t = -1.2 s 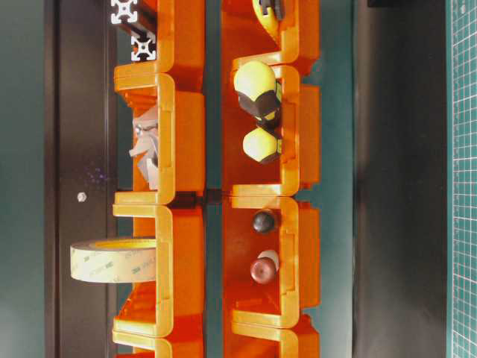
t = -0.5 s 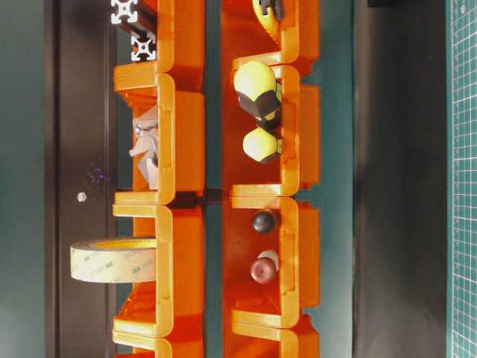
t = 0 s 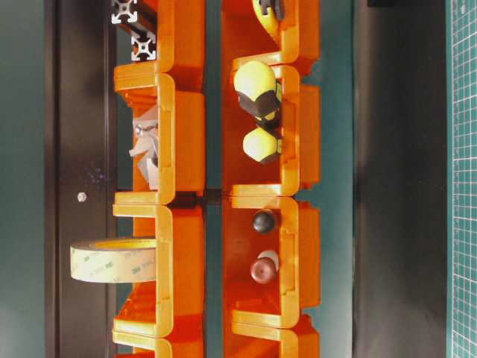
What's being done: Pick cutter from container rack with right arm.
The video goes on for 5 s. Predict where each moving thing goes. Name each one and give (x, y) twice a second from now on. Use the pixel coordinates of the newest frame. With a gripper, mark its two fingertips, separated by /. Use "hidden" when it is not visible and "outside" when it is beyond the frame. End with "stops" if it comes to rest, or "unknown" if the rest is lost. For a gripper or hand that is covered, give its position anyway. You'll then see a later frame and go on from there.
yellow utility cutter: (269, 12) (269, 12) (269, 12) (269, 12) (268, 13) (258, 14) (213, 12) (160, 9) (250, 33) (401, 106) (443, 213)
black two-finger gripper: outside outside outside (225, 8)/(291, 0) (246, 12)/(291, 2) (239, 10)/(267, 2) (216, 6)/(243, 2) outside outside outside (415, 215)/(461, 189)

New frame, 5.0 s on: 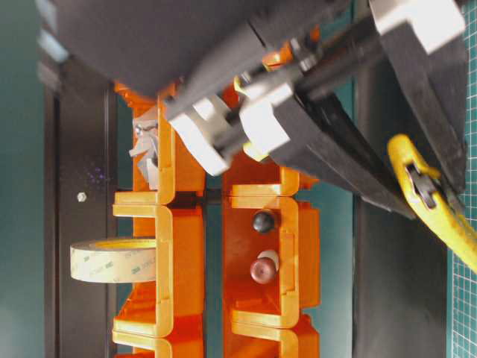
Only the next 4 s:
yellow utility cutter: (443, 213) (467, 162) (475, 138) hidden hidden hidden hidden hidden hidden
black two-finger gripper: (414, 215)/(461, 188) (465, 207)/(475, 177) (476, 201)/(476, 165) (476, 208)/(476, 143) (476, 175)/(476, 98) (476, 155)/(476, 77) (391, 149)/(463, 97) (363, 127)/(457, 82) (361, 110)/(455, 64)

